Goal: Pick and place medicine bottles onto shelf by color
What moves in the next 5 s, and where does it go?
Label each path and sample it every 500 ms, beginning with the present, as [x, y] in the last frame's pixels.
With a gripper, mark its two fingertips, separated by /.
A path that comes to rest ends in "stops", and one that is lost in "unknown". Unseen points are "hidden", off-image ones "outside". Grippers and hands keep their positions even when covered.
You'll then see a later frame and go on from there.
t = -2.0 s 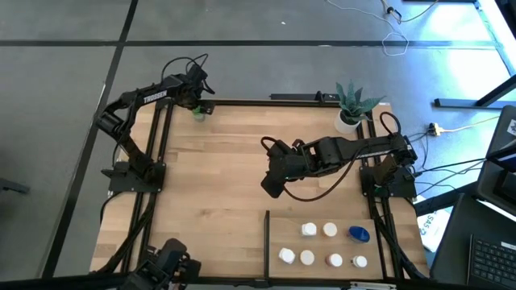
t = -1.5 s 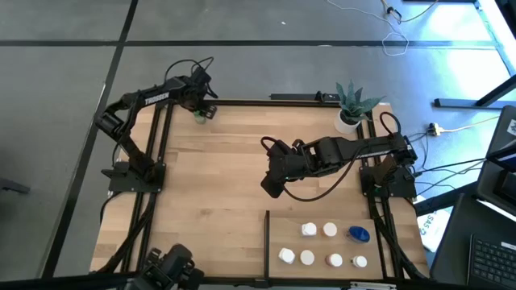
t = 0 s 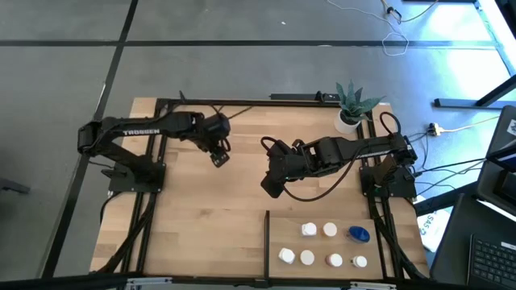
green-capped medicine bottle: [207, 147] hidden hidden [238, 160] [244, 160] hidden hidden hidden hidden hidden hidden
robot's left gripper: [218, 146]/[224, 154] [221, 154]/[226, 163] [226, 154]/[230, 164] [231, 153]/[236, 162] [241, 150]/[246, 158] [239, 155]/[244, 163] [232, 158]/[238, 166] [231, 161]/[237, 169] stops
robot's right gripper: [267, 173]/[275, 162] [261, 172]/[269, 162] [257, 174]/[265, 163] [265, 174]/[269, 160] [287, 165]/[288, 149] [284, 178]/[283, 164] [279, 181]/[279, 167] [279, 174]/[280, 160] [279, 166]/[281, 153] [279, 174]/[280, 160] [281, 176]/[281, 162]

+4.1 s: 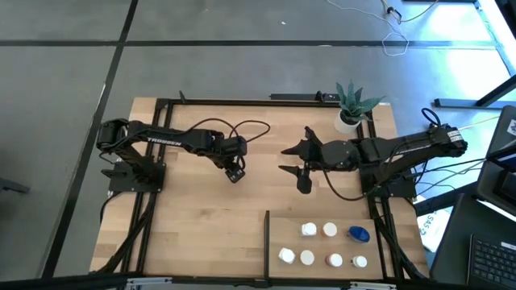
robot's left gripper: [231, 163]/[237, 171] [231, 163]/[237, 170] [231, 163]/[237, 170] [231, 163]/[237, 170] [229, 162]/[235, 171] [228, 162]/[235, 170] [228, 162]/[234, 170] [226, 161]/[235, 172] [226, 159]/[235, 171] [224, 153]/[232, 166] [210, 147]/[216, 161]

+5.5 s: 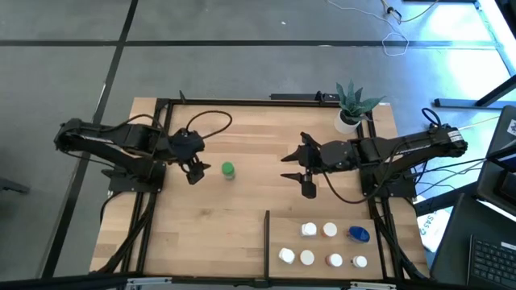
robot's left gripper: [205, 151]/[211, 166] [205, 151]/[211, 167] [205, 151]/[211, 167] [202, 151]/[208, 167] [196, 154]/[202, 169] stops
robot's right gripper: [281, 175]/[281, 161] [280, 175]/[281, 161] [274, 170]/[275, 156] [246, 166]/[246, 153] [235, 171]/[235, 159] [232, 169]/[233, 157] stops

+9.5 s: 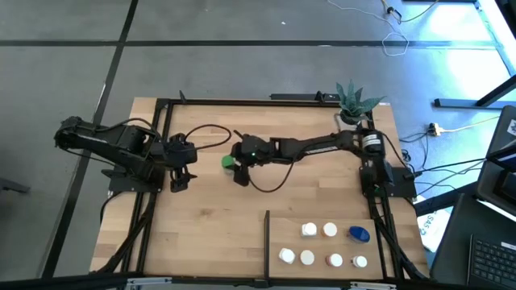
green-capped medicine bottle: [228, 165] [248, 173] [268, 181] [278, 195] [284, 211] [286, 220] [287, 223] [288, 225] [286, 228] stops
robot's left gripper: [197, 159]/[198, 177] [198, 158]/[198, 176] [201, 156]/[201, 174] [209, 156]/[207, 175] [211, 156]/[210, 175] [211, 150]/[211, 169] stops
robot's right gripper: [226, 167]/[229, 157] [241, 170]/[243, 159] [268, 181]/[269, 169] [286, 194]/[290, 183] [284, 211]/[287, 199] [284, 221]/[288, 210] [285, 227]/[287, 216] [286, 230]/[288, 216] [285, 234]/[286, 219] [285, 233]/[286, 218] [292, 191]/[296, 183]

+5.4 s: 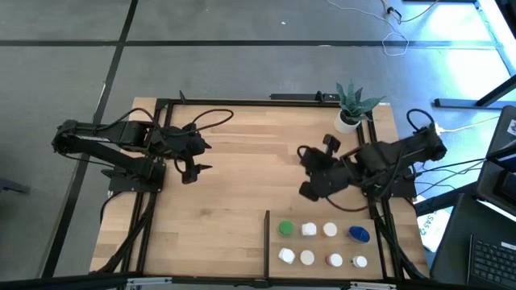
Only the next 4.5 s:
robot's left gripper: [212, 148]/[213, 167] [199, 144]/[199, 163] [161, 138]/[156, 156] [158, 140]/[152, 159] [162, 142]/[156, 160] [180, 148]/[175, 167] [196, 154]/[193, 171] [206, 160]/[204, 177] stops
robot's right gripper: [300, 164]/[301, 162] [320, 143]/[321, 143] [323, 158]/[323, 158] [335, 157]/[335, 157] [345, 155]/[345, 155] [334, 160]/[334, 160] [327, 165]/[327, 165] [326, 167]/[326, 167] stops

